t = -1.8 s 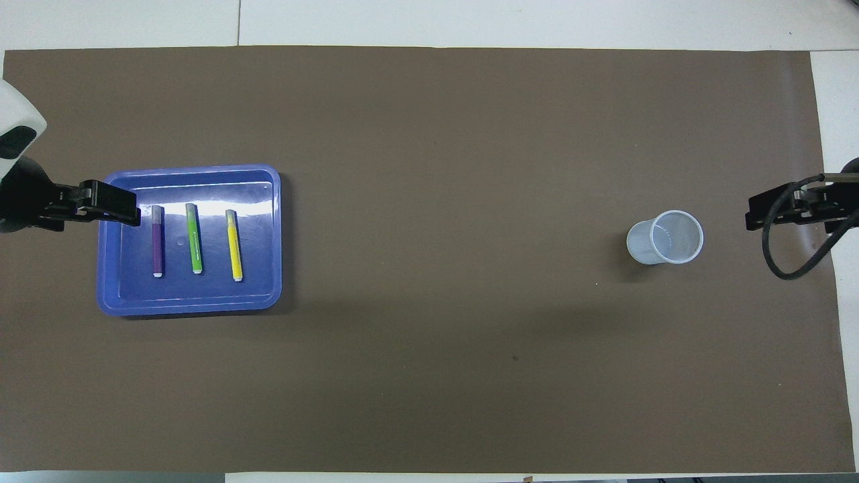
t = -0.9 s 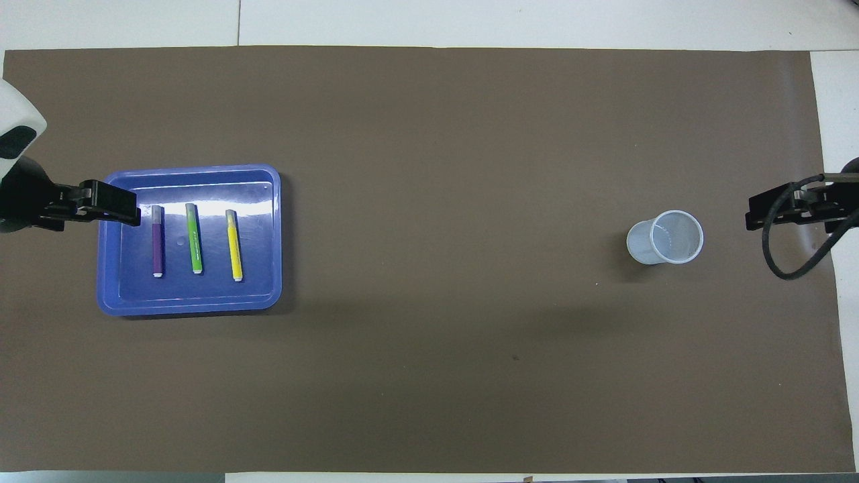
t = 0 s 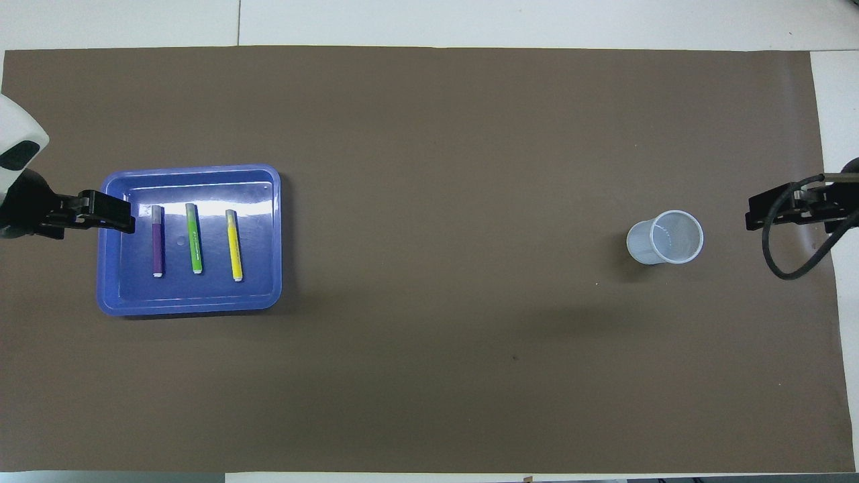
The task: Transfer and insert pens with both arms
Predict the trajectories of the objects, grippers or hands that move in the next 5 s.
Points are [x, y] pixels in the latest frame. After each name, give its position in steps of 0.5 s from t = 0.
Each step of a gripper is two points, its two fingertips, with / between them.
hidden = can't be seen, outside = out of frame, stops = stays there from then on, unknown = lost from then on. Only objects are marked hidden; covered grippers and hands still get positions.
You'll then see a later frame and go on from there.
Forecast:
purple pen: [157, 241] [157, 241] [157, 241] [157, 241] [157, 241] [155, 240] [147, 233] [167, 230] [233, 224] [290, 224] [345, 225]
robot's left gripper: [128, 224]/[60, 230] [121, 239]/[67, 244] [161, 233]/[114, 236] [175, 231]/[134, 231] [169, 232]/[145, 232] [161, 230]/[153, 230] [148, 220]/[140, 219] [173, 211]/[163, 213] [261, 205]/[254, 214] [355, 216]/[351, 227] [372, 220]/[371, 232]
robot's right gripper: [829, 225]/[754, 222] [829, 225]/[754, 222] [829, 228]/[754, 225] [823, 235]/[748, 233] [810, 245]/[737, 242] [747, 225]/[683, 216] [675, 214]/[627, 183] [564, 222]/[525, 178] [502, 239]/[463, 191] [474, 245]/[438, 194] [466, 247]/[431, 200]

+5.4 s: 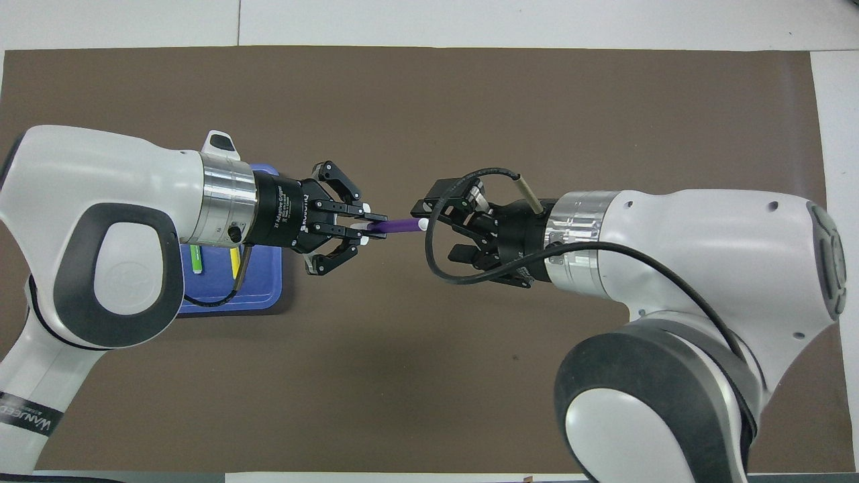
purple pen: [393, 227] [396, 230] [397, 230] [396, 228] [396, 228] [396, 229] [393, 230] [389, 231] [530, 247] [689, 243] [707, 229]
robot's left gripper: [385, 223]/[384, 235] [384, 224]/[384, 236] [384, 223]/[384, 235] [383, 222]/[383, 234] [383, 221]/[383, 233] [383, 221]/[383, 233] [383, 221]/[383, 235] [358, 182]/[360, 250] [285, 160]/[286, 227] [207, 176]/[198, 235] [195, 202]/[158, 235]
robot's right gripper: [449, 250]/[415, 210] [442, 240]/[417, 209] [437, 240]/[415, 214] [433, 238]/[416, 218] [433, 237]/[416, 218] [431, 234]/[417, 218] [426, 229]/[419, 220] [446, 241]/[438, 234] [618, 235]/[609, 233] [732, 231]/[723, 237] [735, 211]/[727, 219]

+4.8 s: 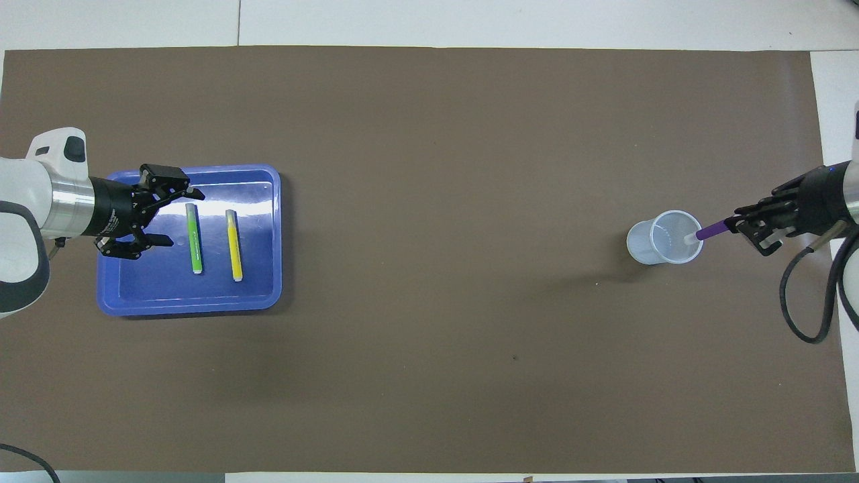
purple pen: [709, 231] [700, 235] [689, 254] [687, 253] [680, 244] [674, 236] [674, 235] hidden hidden hidden hidden
green pen: [193, 239] [193, 239] [193, 239] [193, 239] [193, 239] [187, 235] [179, 226] [242, 210] [295, 201] [358, 231] [396, 240]
robot's left gripper: [198, 193]/[171, 237] [197, 209]/[152, 224] [209, 222]/[163, 225] [208, 230]/[173, 231] [199, 233]/[187, 234] [192, 230]/[184, 231] [183, 219]/[174, 221] [237, 200]/[230, 208] [291, 190]/[288, 201] [359, 223]/[357, 236] [395, 231]/[396, 244]
robot's right gripper: [740, 217]/[732, 225] [719, 224]/[712, 232] [714, 246]/[707, 253] [727, 242]/[720, 250] [705, 237]/[699, 245] [719, 224]/[697, 252] [711, 209]/[664, 237] [613, 242]/[567, 221] [554, 234]/[514, 190] [479, 235]/[437, 189] [449, 221]/[397, 182]

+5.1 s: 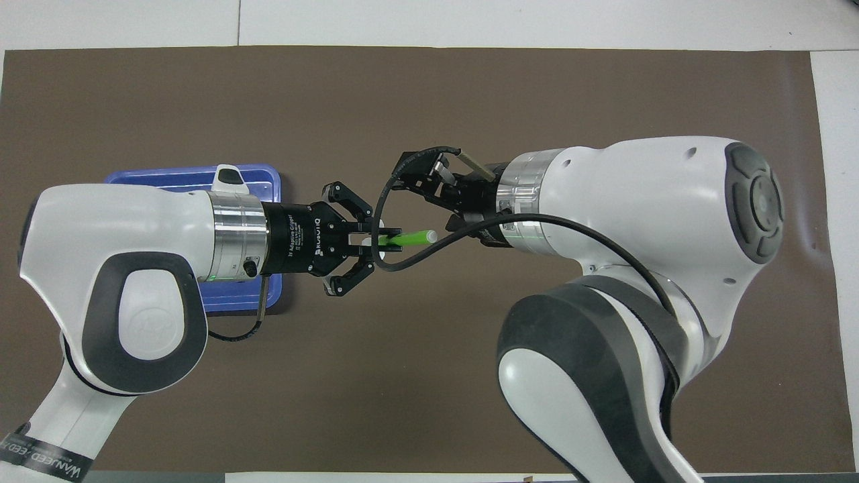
green pen: [401, 240] [400, 236] [399, 235] [399, 233] [399, 233] [401, 233] [465, 242] [701, 243] [707, 238] [697, 250] [686, 258]
robot's left gripper: [396, 230]/[397, 243] [394, 228]/[396, 241] [394, 227]/[395, 239] [392, 226]/[394, 238] [392, 223]/[393, 236] [393, 223]/[394, 237] [375, 194]/[384, 259] [342, 181]/[344, 248] [292, 202]/[270, 254] [260, 235]/[216, 255] [256, 233]/[211, 239]
robot's right gripper: [446, 222]/[395, 184] [447, 240]/[396, 206] [447, 234]/[402, 204] [437, 230]/[406, 210] [425, 226]/[412, 218] [425, 226]/[415, 220] [550, 226]/[540, 223] [738, 220]/[730, 227] [737, 216]/[731, 224] [721, 235]/[715, 244] [721, 240]/[711, 252]

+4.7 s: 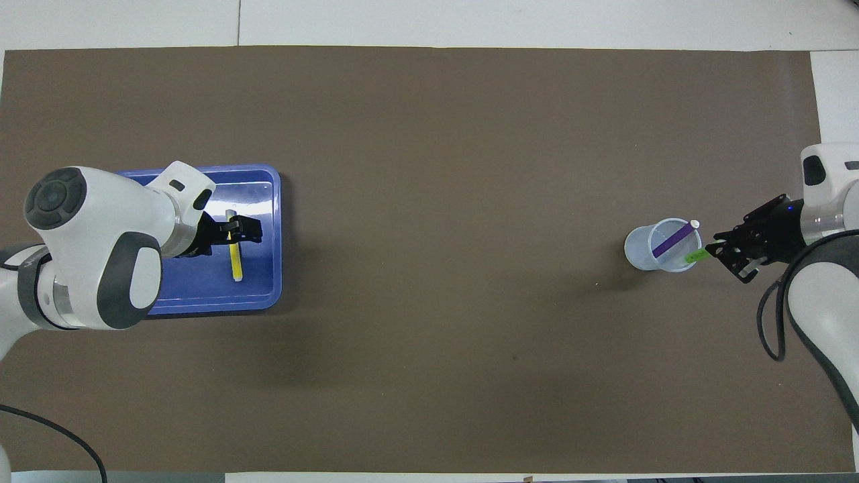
green pen: [694, 258] [681, 259] [668, 254] [662, 251] [662, 251] [662, 251] [662, 251] hidden hidden hidden hidden
yellow pen: [234, 246] [234, 246] [233, 246] [230, 244] [233, 231] [269, 211] [331, 206] [396, 233] [414, 240] stops
robot's left gripper: [256, 235]/[210, 248] [256, 233]/[212, 239] [240, 236]/[225, 238] [234, 235]/[226, 236] [221, 213]/[213, 216] [267, 198]/[261, 206] [326, 199]/[324, 211] [391, 226]/[391, 238] [410, 241]/[411, 252] [407, 236]/[410, 248] [406, 231]/[408, 243]
robot's right gripper: [718, 241]/[712, 250] [722, 233]/[713, 245] [736, 227]/[711, 257] [691, 233]/[663, 235] [611, 226]/[582, 204] [583, 208]/[558, 172] [556, 213]/[529, 180] [484, 214]/[457, 185] [480, 224]/[448, 200] [479, 236]/[445, 216] [455, 244]/[423, 228]

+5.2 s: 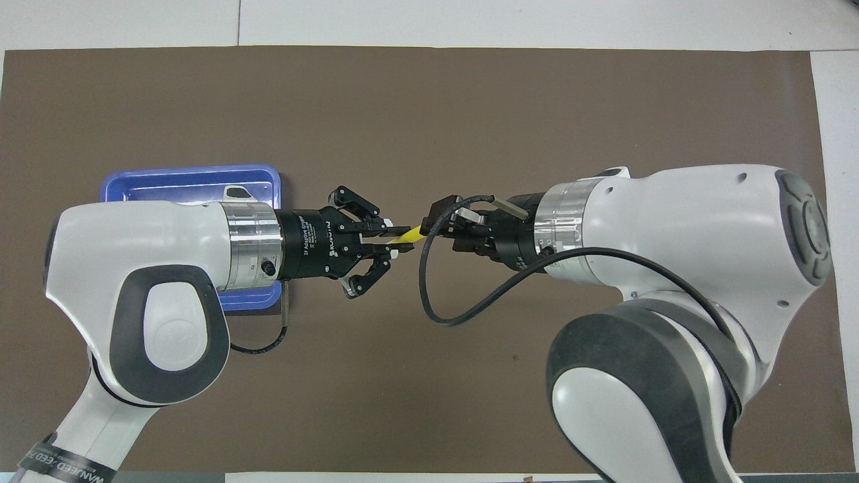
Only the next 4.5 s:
yellow pen: [413, 235] [415, 234] [416, 233] [416, 234] [415, 234] [415, 235] [426, 245] [560, 251] [693, 244] [712, 239]
robot's left gripper: [406, 231]/[408, 242] [406, 230]/[408, 241] [406, 230]/[409, 242] [406, 227]/[408, 239] [406, 226]/[409, 238] [408, 228]/[411, 240] [397, 206]/[409, 253] [380, 191]/[396, 256] [361, 182]/[375, 247] [359, 181]/[374, 246]
robot's right gripper: [456, 241]/[426, 226] [454, 227]/[427, 213] [442, 219]/[426, 211] [451, 228]/[419, 211] [444, 226]/[422, 215] [437, 223]/[426, 218] [448, 233]/[437, 229] [597, 228]/[587, 229] [731, 224]/[724, 232] [725, 225]/[719, 235]

